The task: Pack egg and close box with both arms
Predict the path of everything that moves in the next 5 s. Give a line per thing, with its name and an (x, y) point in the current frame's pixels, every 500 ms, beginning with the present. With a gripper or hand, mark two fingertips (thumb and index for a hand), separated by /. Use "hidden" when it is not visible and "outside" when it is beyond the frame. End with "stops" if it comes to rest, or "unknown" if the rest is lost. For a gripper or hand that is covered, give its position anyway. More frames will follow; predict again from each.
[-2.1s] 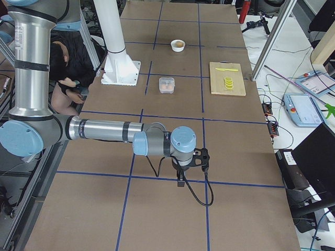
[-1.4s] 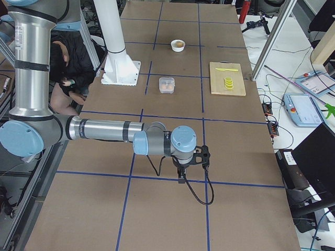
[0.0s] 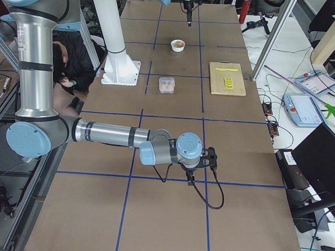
robot's left gripper: (187, 25)/(187, 30) (179, 37)/(180, 42) (178, 39)/(179, 45) (177, 40)/(178, 46) (176, 42)/(177, 47) (176, 41)/(176, 47) (176, 42)/(176, 47) (176, 43)/(176, 48) stops

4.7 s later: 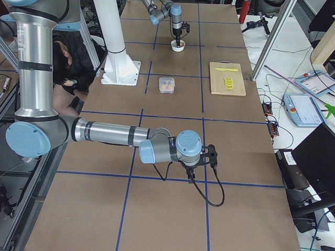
brown egg: (180, 44) (180, 44) (180, 44) (180, 44) (180, 44) (181, 43) (181, 40) (179, 51) (176, 66) (172, 74) (169, 78)
hand on the left: (63, 82)/(60, 84) (61, 81)/(58, 84) (58, 81)/(55, 84) (55, 81)/(52, 85) (55, 80)/(52, 84) (55, 80)/(52, 84) (55, 80)/(52, 84) (57, 83)/(54, 87) (58, 88)/(57, 92) (57, 89)/(55, 92) (55, 88)/(53, 90)
robot's left gripper: (176, 45)/(177, 50) (176, 45)/(177, 50) (176, 46)/(177, 49) (177, 46)/(177, 49) (177, 45)/(177, 48) (177, 42)/(177, 45) (177, 40)/(177, 43) (184, 48)/(183, 50) (177, 66)/(175, 67) (169, 77)/(167, 79) (167, 80)/(165, 81)

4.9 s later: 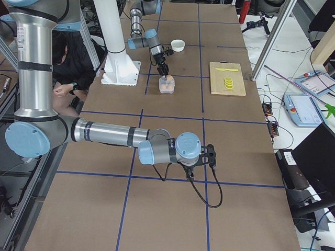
hand on the left: (55, 89)/(53, 92) (56, 80)/(53, 83) (57, 72)/(52, 75) (58, 63)/(52, 67) (62, 70)/(58, 72) (62, 70)/(58, 71) (59, 66)/(52, 67) (57, 63)/(48, 63) (57, 63)/(48, 62) (57, 63)/(47, 62) (55, 69)/(47, 70)
robot's left gripper: (167, 79)/(165, 81) (166, 79)/(164, 81) (168, 76)/(165, 79) (176, 70)/(172, 72) (181, 56)/(178, 60) (191, 35)/(188, 40) (200, 17)/(198, 23) (206, 3)/(202, 10) outside/(203, 7) (207, 1)/(202, 8) outside/(202, 5)
robot's right gripper: (187, 156)/(189, 175) (187, 156)/(189, 174) (188, 155)/(190, 174) (193, 144)/(193, 162) (194, 120)/(193, 136) (183, 107)/(181, 119) (171, 105)/(171, 105) (165, 97)/(165, 97) (165, 82)/(165, 82) (167, 65)/(167, 65) (174, 60)/(174, 68)

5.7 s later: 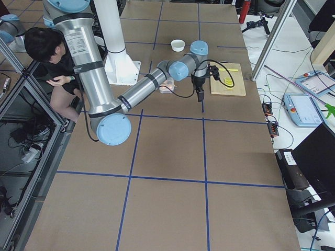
hand on the left: (53, 78)/(47, 81) (54, 80)/(49, 83) (55, 82)/(52, 85) (55, 83)/(53, 87) (53, 83)/(51, 86) (53, 83)/(51, 86) stops
robot's left gripper: outside outside outside outside/(189, 0) outside/(188, 2) outside/(189, 3) outside/(190, 3) stops
robot's right gripper: (195, 93)/(199, 104) (194, 134)/(200, 149) (187, 152)/(191, 169) (183, 158)/(185, 176) (179, 164)/(180, 183) (178, 166)/(178, 185) (176, 168)/(176, 187) (179, 164)/(180, 183) stops

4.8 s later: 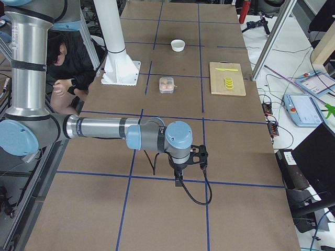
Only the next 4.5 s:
hand on the left: (55, 83)/(53, 86) (55, 85)/(53, 90) (56, 86)/(53, 92) (58, 70)/(52, 74) (59, 60)/(51, 64) stops
robot's right gripper: (178, 162)/(179, 181) (179, 162)/(179, 181) (179, 161)/(178, 180) (177, 161)/(176, 180) (177, 164)/(176, 183) (178, 165)/(177, 184) (180, 165)/(180, 184) (183, 168)/(184, 187) stops

